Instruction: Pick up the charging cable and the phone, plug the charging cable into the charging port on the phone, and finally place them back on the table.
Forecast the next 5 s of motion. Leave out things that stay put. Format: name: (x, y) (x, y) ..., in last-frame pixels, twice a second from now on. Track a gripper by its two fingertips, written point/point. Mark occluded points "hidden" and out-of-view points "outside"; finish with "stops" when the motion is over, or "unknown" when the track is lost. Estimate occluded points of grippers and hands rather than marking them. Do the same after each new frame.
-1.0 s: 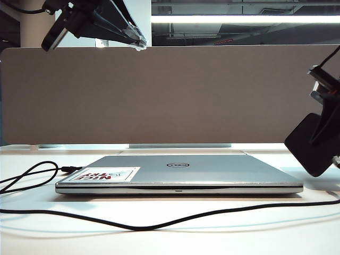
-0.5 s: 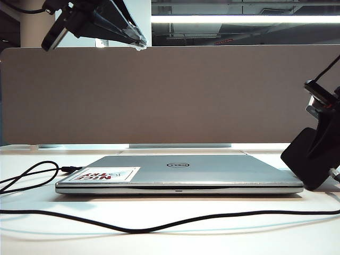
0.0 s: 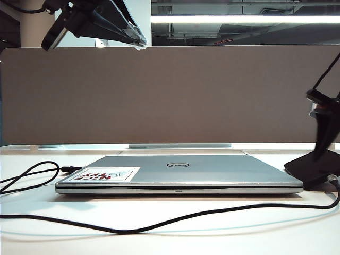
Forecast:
black smartphone: (316, 169) (316, 177) stops
robot's left gripper: (143, 44)/(145, 42) (121, 41)/(123, 39) (65, 95)/(67, 93) (32, 43)/(34, 42) (24, 20)/(25, 18) (24, 19)/(25, 18) (24, 19)/(25, 17) (24, 19)/(25, 18) (24, 19)/(25, 18) outside outside
robot's right gripper: (316, 164)/(338, 176) outside outside outside outside outside outside outside stops

